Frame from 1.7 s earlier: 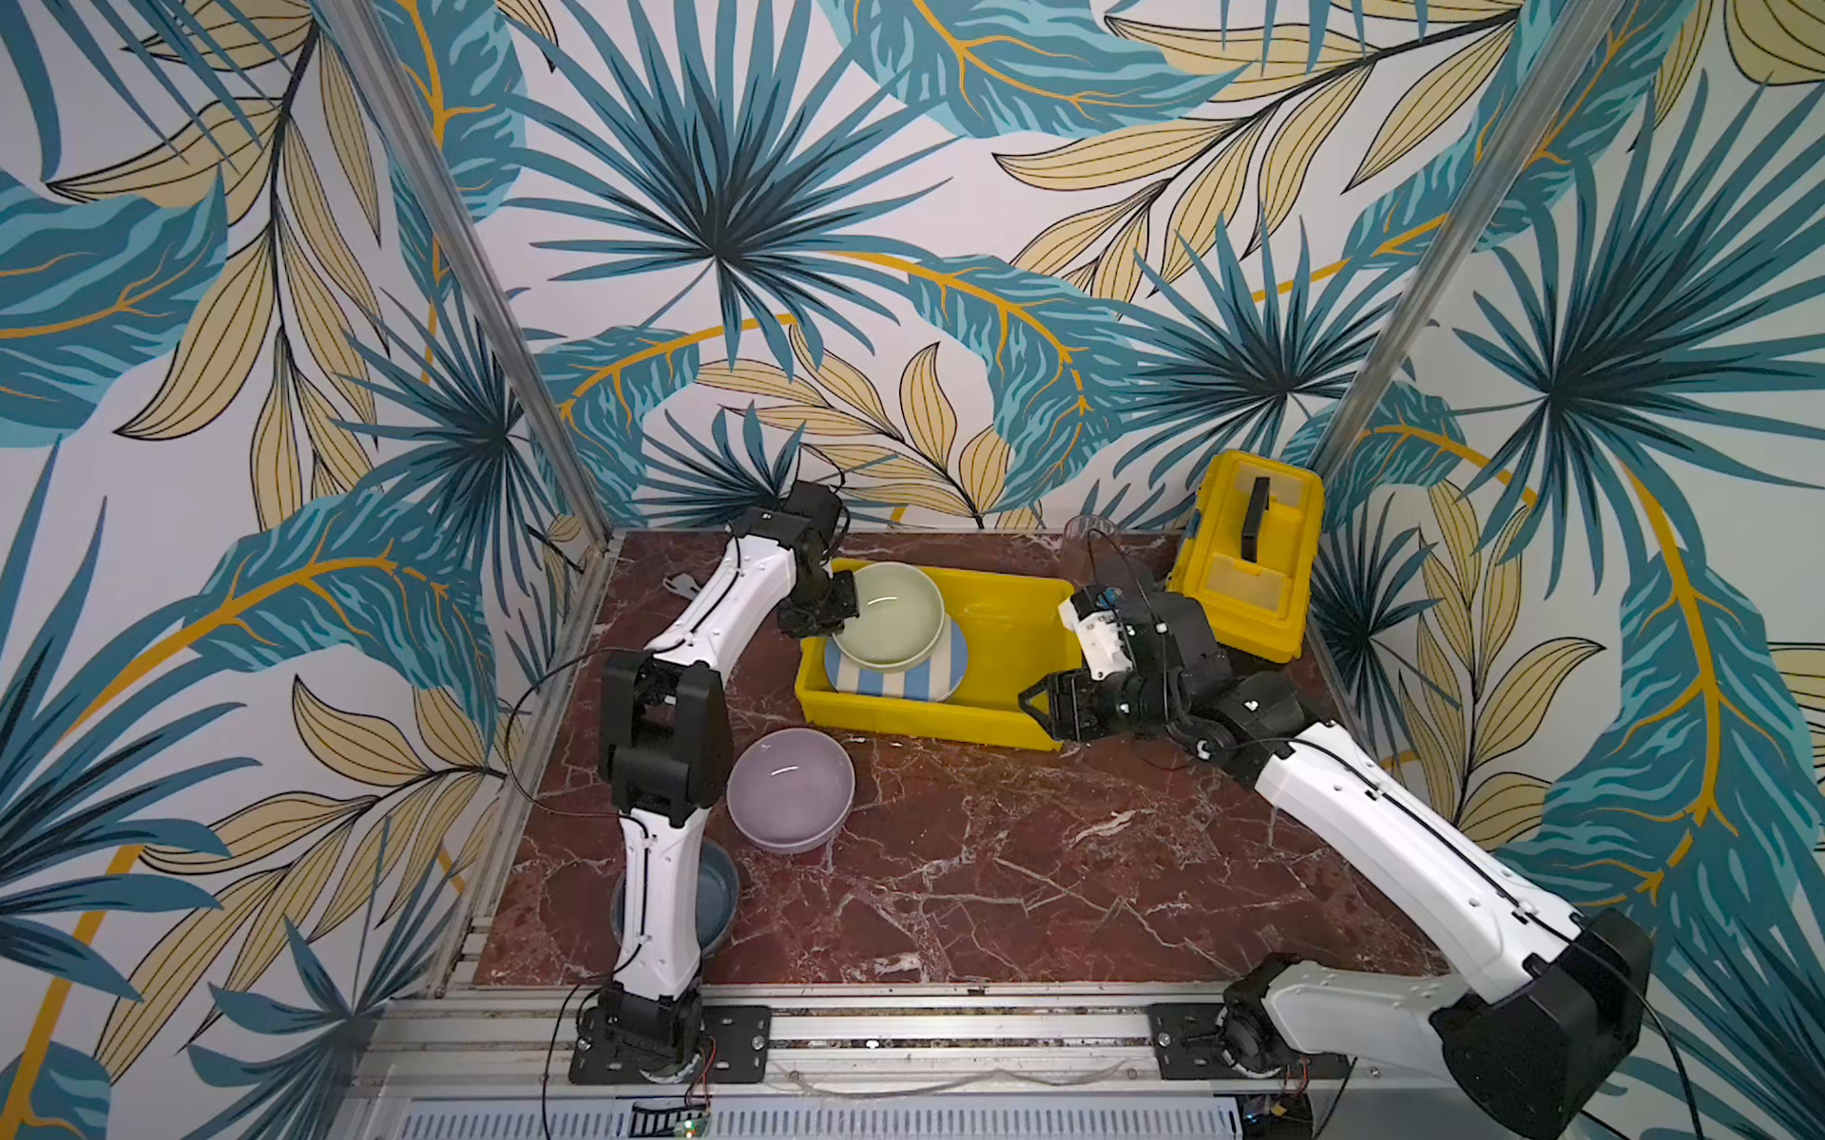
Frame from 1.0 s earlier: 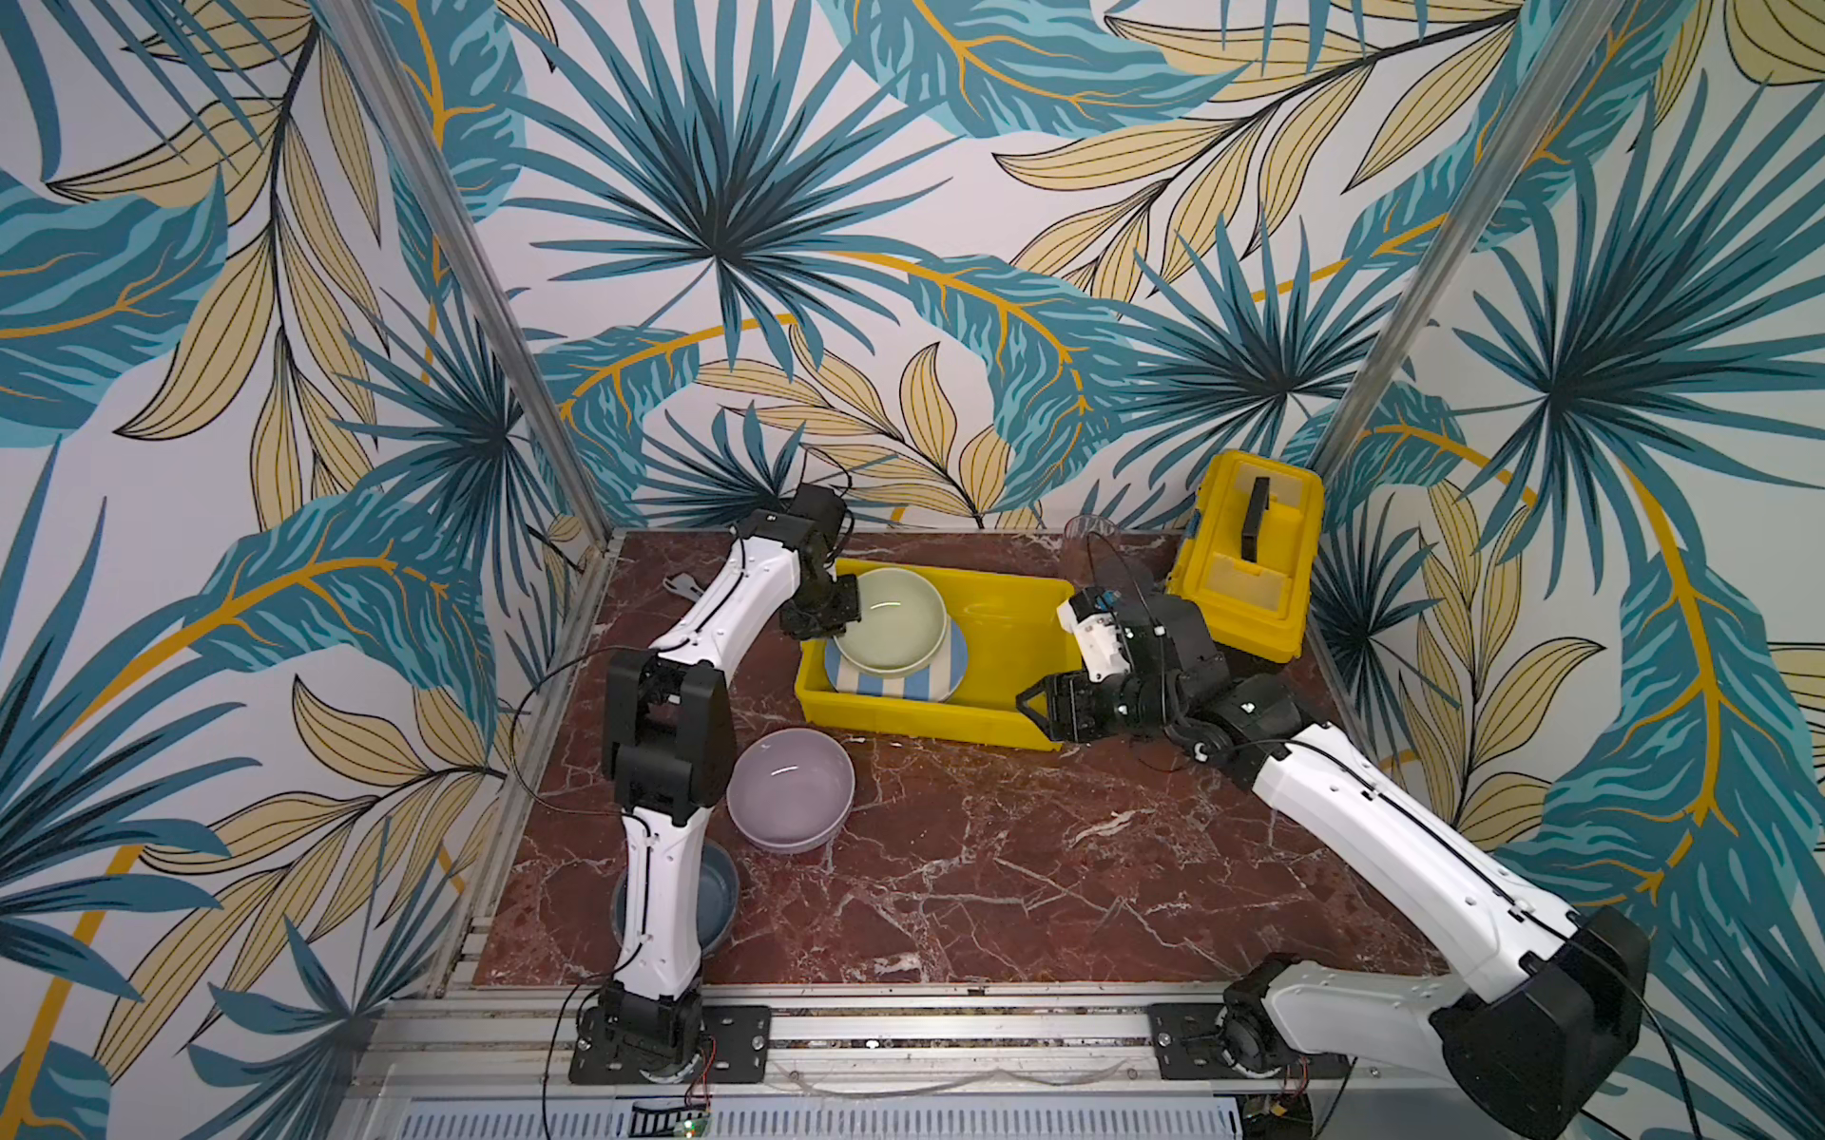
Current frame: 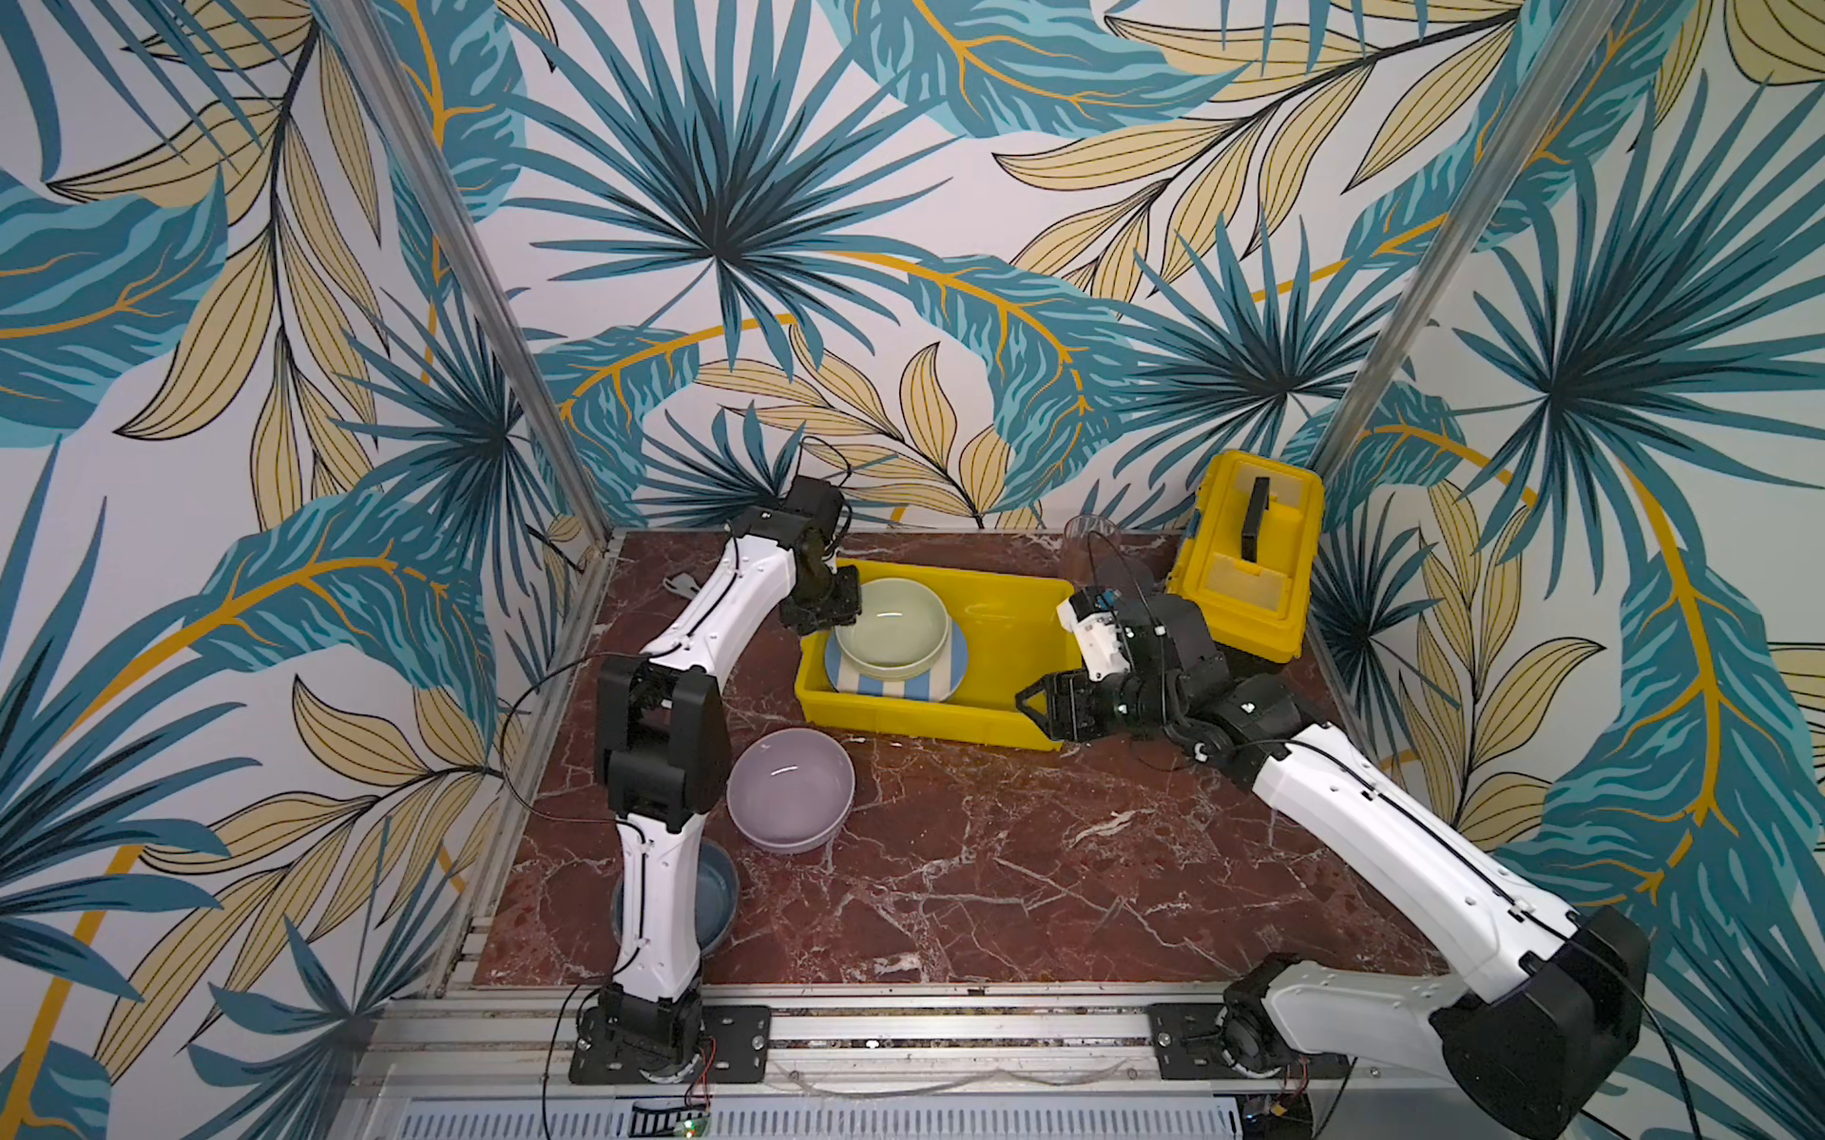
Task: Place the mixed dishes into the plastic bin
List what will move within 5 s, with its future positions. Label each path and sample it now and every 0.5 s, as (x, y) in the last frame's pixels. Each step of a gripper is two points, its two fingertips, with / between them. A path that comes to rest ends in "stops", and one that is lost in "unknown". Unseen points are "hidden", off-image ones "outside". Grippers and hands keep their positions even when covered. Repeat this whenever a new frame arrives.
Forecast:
lilac bowl: (790, 789) (790, 789) (790, 789) (790, 789) (790, 789) (792, 789) (798, 787) (805, 786) (824, 781) (841, 763) (853, 710)
robot's left gripper: (834, 624)/(855, 621) (801, 614)/(843, 611) (763, 689)/(806, 692) (733, 748)/(773, 755) (732, 762)/(766, 769) (740, 769)/(760, 773) (745, 781)/(752, 782) (750, 783)/(754, 784) (773, 776)/(777, 777) (790, 769)/(794, 770) (800, 701)/(804, 702)

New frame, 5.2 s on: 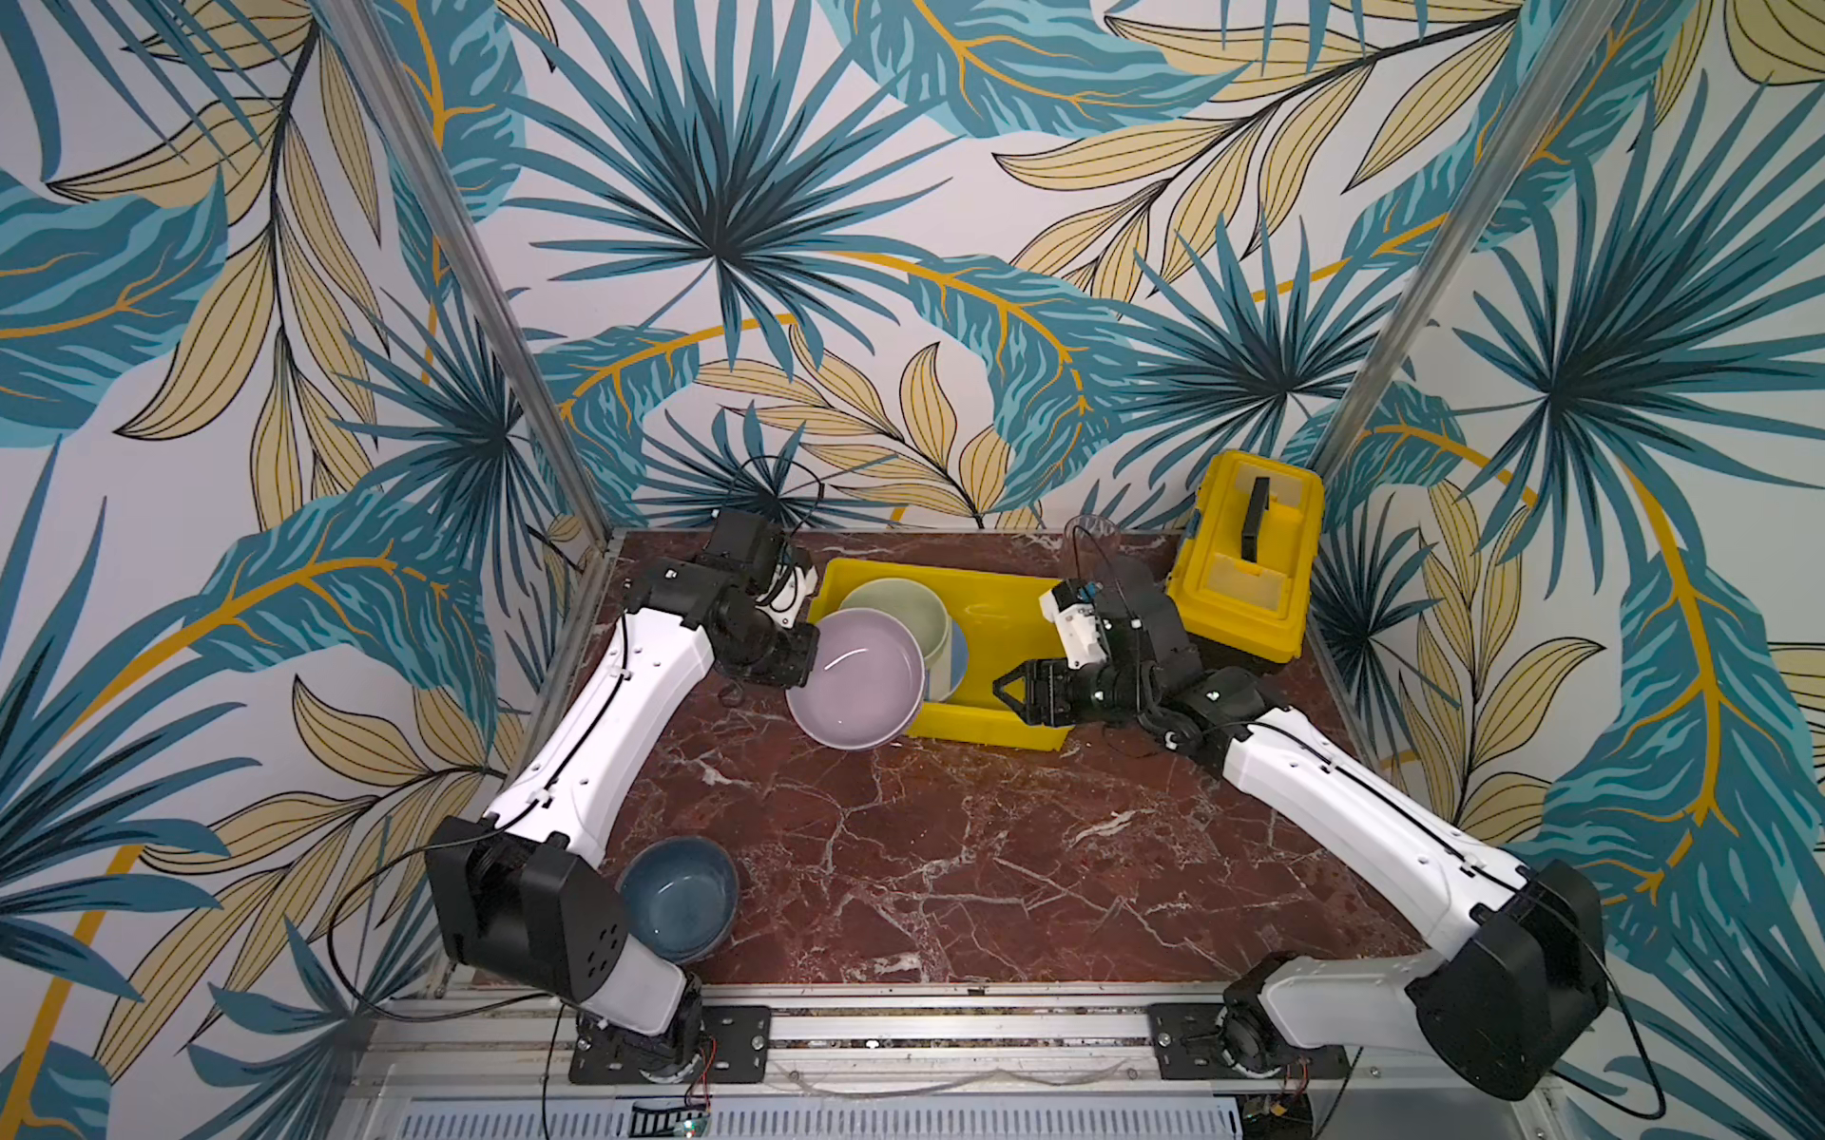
lilac bowl: (856, 678) (868, 650) (880, 621) stops
robot's left gripper: (801, 672)/(806, 673) (822, 618)/(826, 619) (832, 599)/(837, 599) (840, 601)/(843, 601) (835, 602)/(839, 602) (838, 609)/(842, 609) (840, 613)/(846, 613) (838, 610)/(854, 612) (837, 573)/(856, 575) (871, 551)/(891, 556) (880, 554)/(900, 559)

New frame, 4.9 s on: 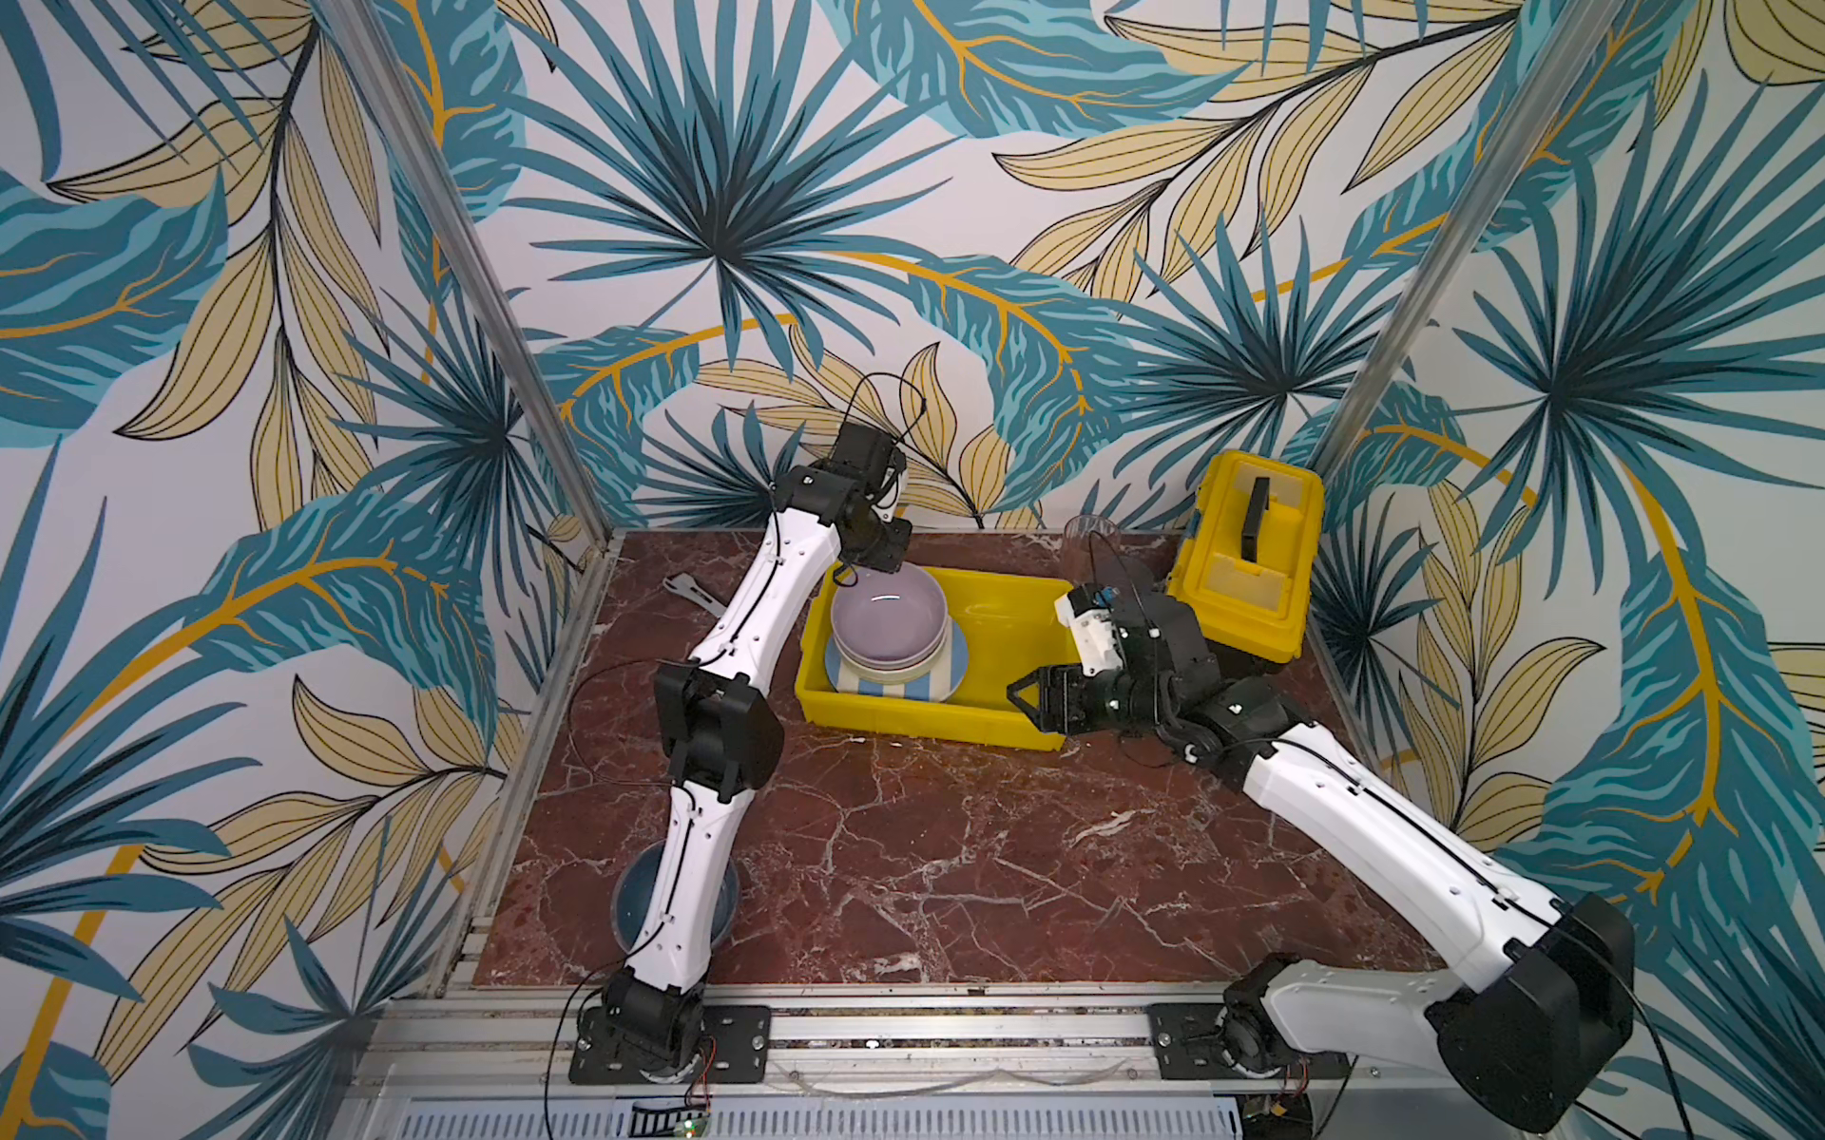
dark blue bowl: (676, 898) (676, 898) (676, 898) (676, 898) (676, 898) (676, 900) (676, 905) (679, 907) (701, 867) (742, 762) (790, 659)
robot's left gripper: (879, 552)/(899, 557) (880, 560)/(899, 565) (850, 573)/(877, 580) (704, 715)/(746, 711) (715, 833)/(753, 821) (712, 879)/(744, 866) (735, 895)/(754, 886) (740, 892)/(744, 890) (771, 849)/(776, 847) (801, 743)/(806, 742) (844, 641)/(848, 640)

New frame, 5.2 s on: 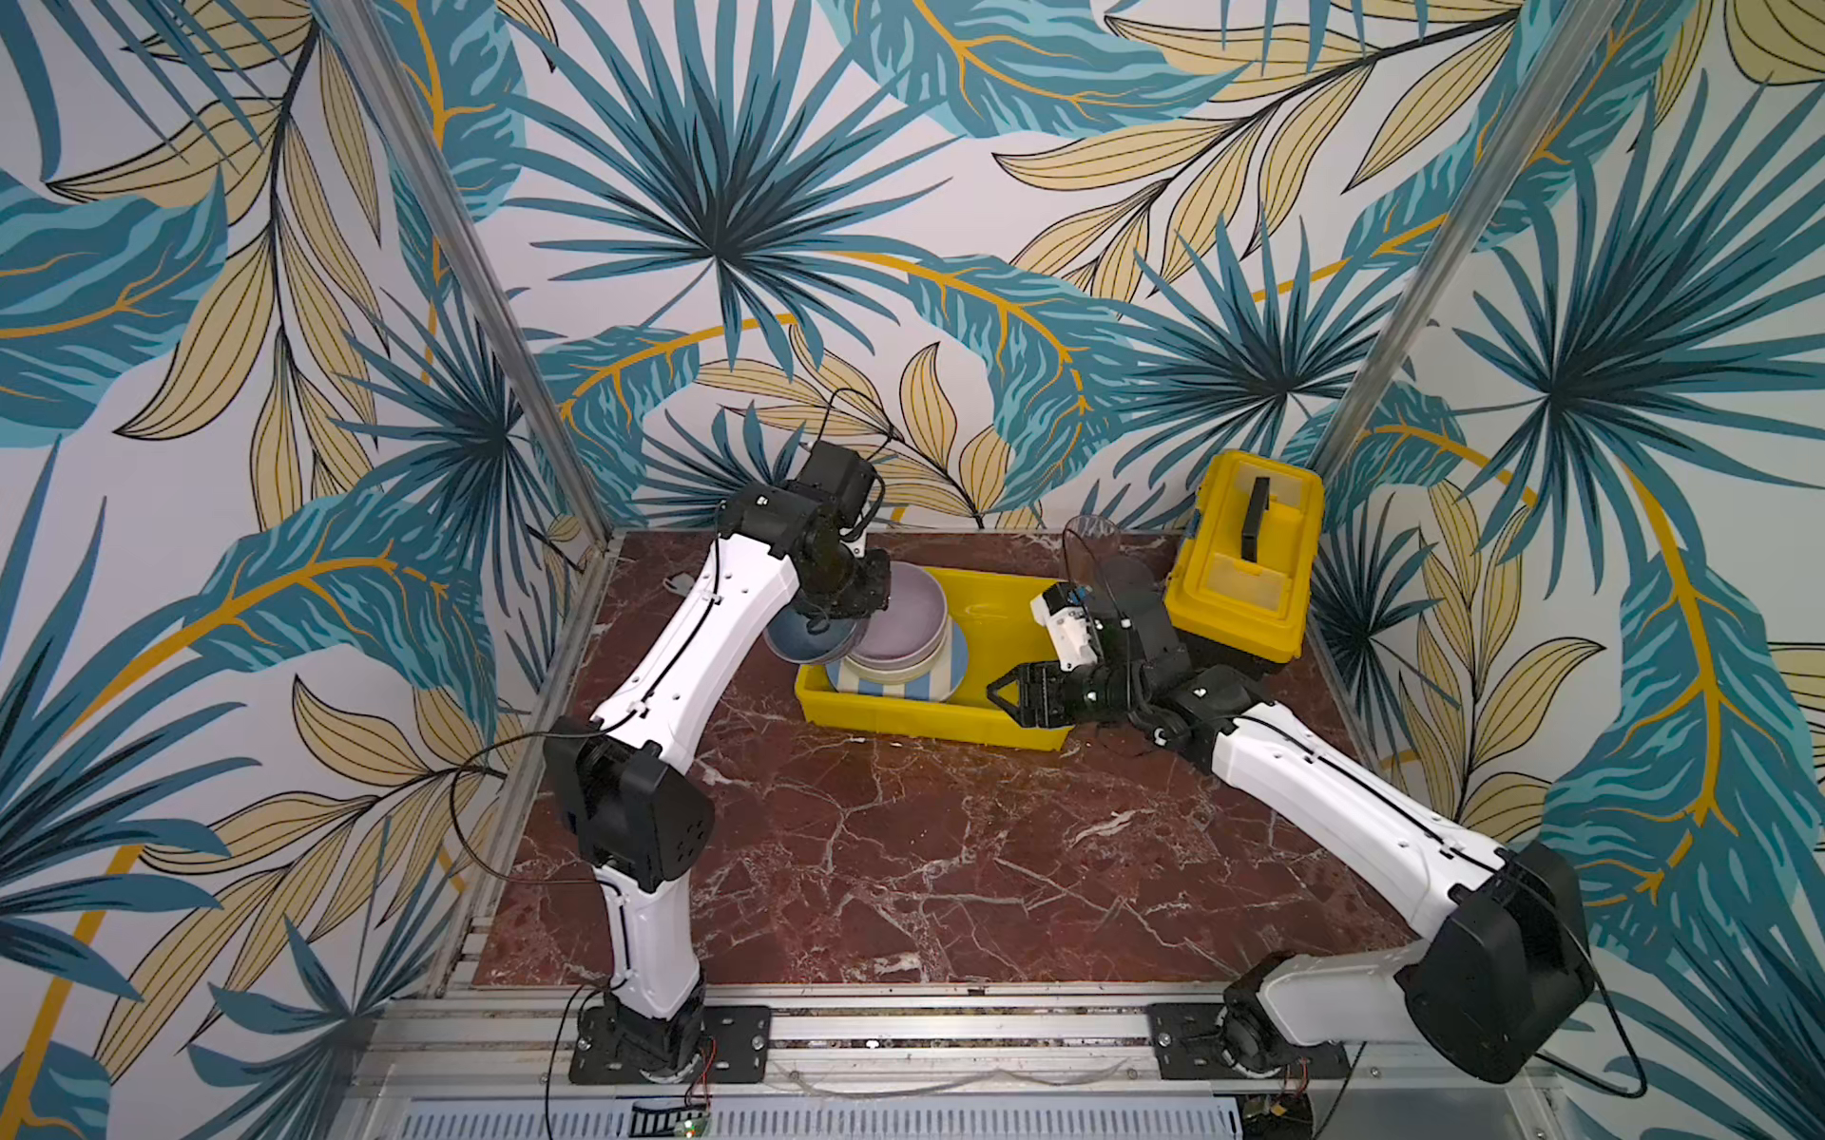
dark blue bowl: (816, 613) (856, 595) (876, 603) (885, 609) stops
robot's left gripper: (869, 608)/(873, 608) (905, 588)/(909, 588) (924, 600)/(928, 600) (928, 612)/(932, 612) (933, 620)/(936, 620) (926, 616)/(940, 619) (916, 598)/(941, 603) (874, 591)/(920, 599) (785, 636)/(841, 639) (734, 673)/(788, 665) (752, 682)/(791, 671)
robot's right gripper: (989, 691)/(1026, 688) (996, 687)/(1033, 684) (996, 686)/(1034, 684) (997, 690)/(1035, 688) (998, 691)/(1036, 689) (998, 690)/(1036, 688) (998, 690)/(1036, 688) (1001, 687)/(1040, 685) (1019, 661)/(1059, 661) (1078, 605)/(1118, 603) (1097, 597)/(1133, 596)

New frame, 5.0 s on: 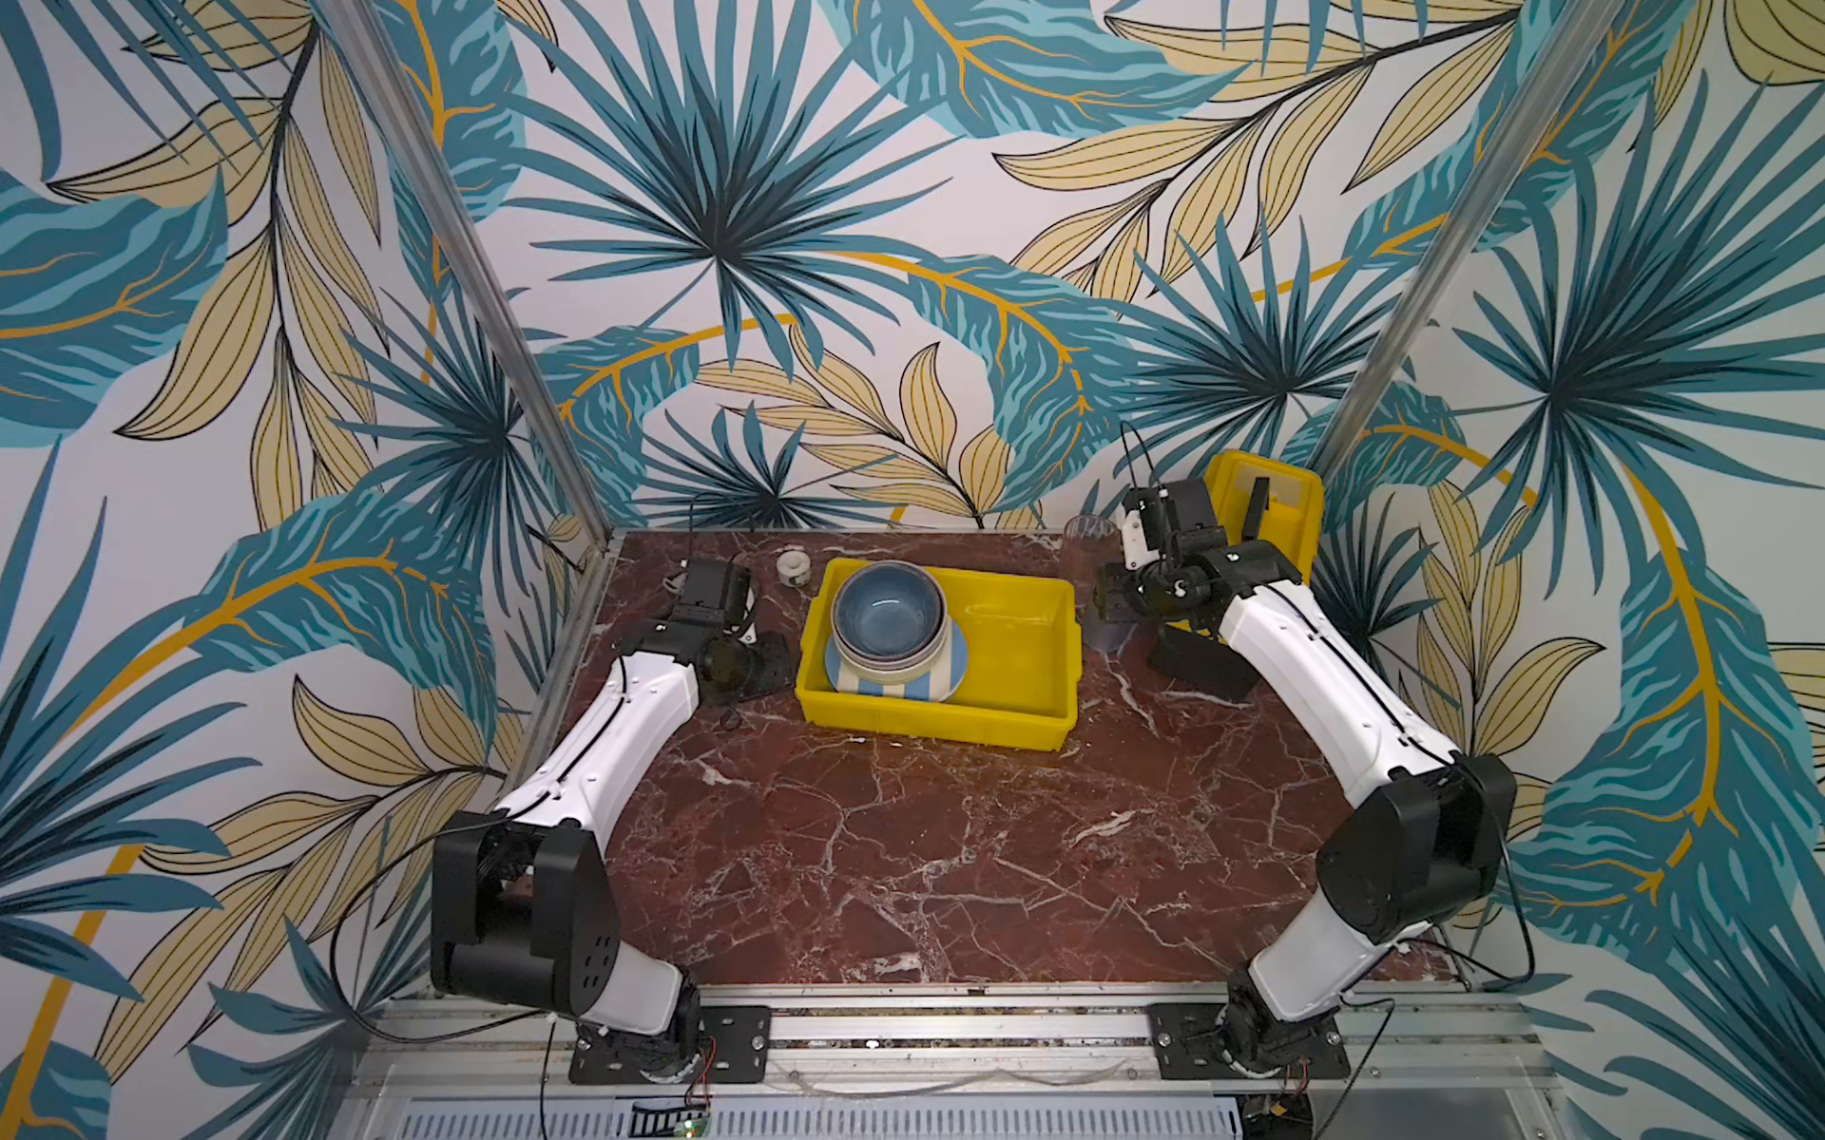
translucent grey cup: (1115, 610) (1115, 610) (1115, 610) (1115, 610) (1115, 610) (1114, 609) (1112, 605) (1112, 602) (1115, 577) (1088, 565) (1059, 574)
robot's left gripper: (752, 682)/(791, 671) (774, 687)/(805, 678) (784, 684)/(807, 677) (787, 683)/(808, 677) (784, 668)/(805, 663) (774, 663)/(796, 657) (775, 664)/(799, 658) (780, 660)/(809, 654) (789, 665)/(817, 659) (794, 673)/(816, 669) (806, 676)/(812, 675)
robot's right gripper: (1097, 597)/(1133, 596) (1121, 583)/(1152, 583) (1126, 567)/(1154, 566) (1132, 567)/(1159, 565) (1135, 569)/(1158, 568) (1128, 577)/(1148, 575) (1131, 578)/(1140, 577) (1133, 585)/(1137, 585) (1149, 557)/(1152, 557) (1126, 555)/(1130, 555) (1099, 556)/(1102, 556)

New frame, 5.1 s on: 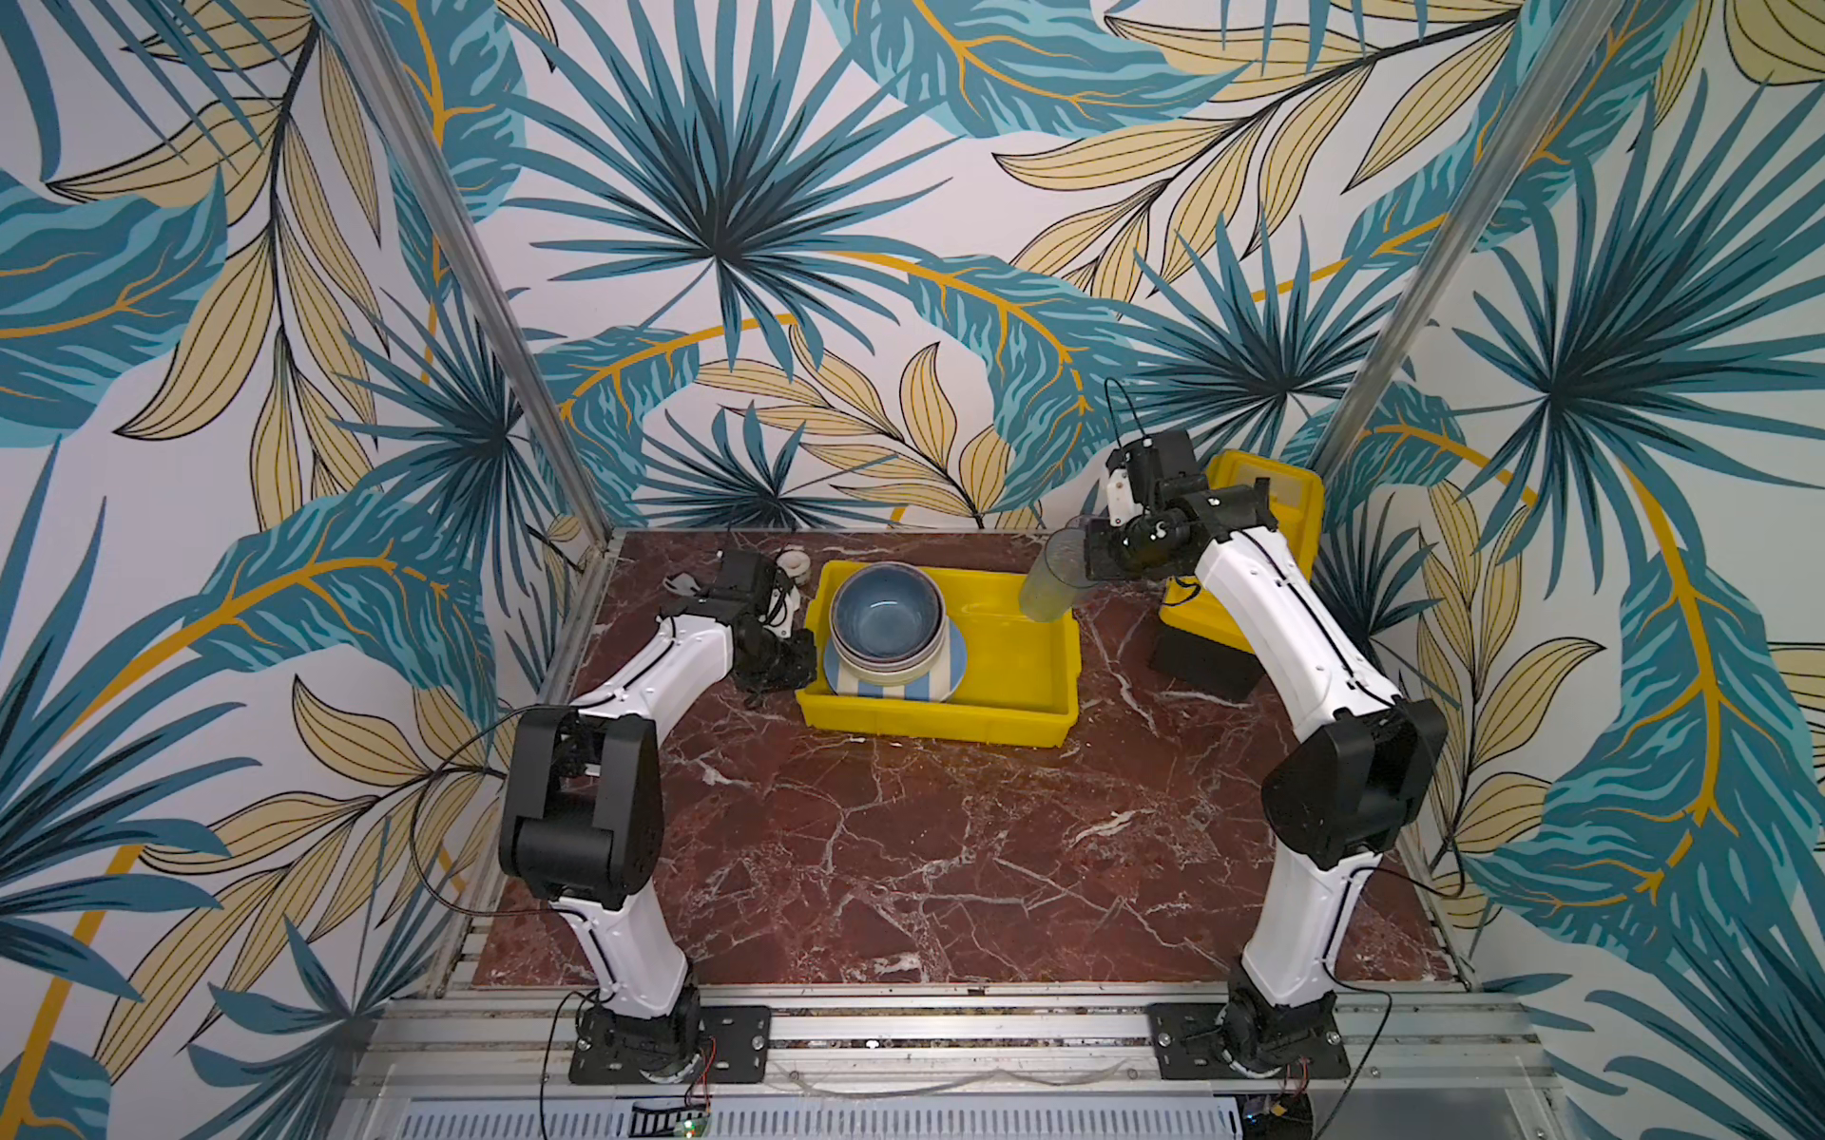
lilac bowl: (887, 616) (881, 624) (879, 634) (875, 641) stops
translucent grey cup: (1055, 576) (1041, 596) (1031, 605) (1024, 621) stops
robot's left gripper: (805, 677)/(812, 676) (803, 687)/(810, 686) (800, 702)/(806, 700) (796, 710)/(803, 709) stops
robot's right gripper: (1094, 560)/(1098, 560) (1073, 579)/(1077, 579) (1061, 588)/(1065, 587) (1056, 587)/(1067, 587) (1054, 587)/(1066, 587) (1040, 589)/(1056, 588) (1039, 610)/(1048, 609) (1045, 603)/(1049, 603) (1050, 593)/(1058, 591) (1041, 591)/(1061, 587) (1082, 545)/(1110, 546)

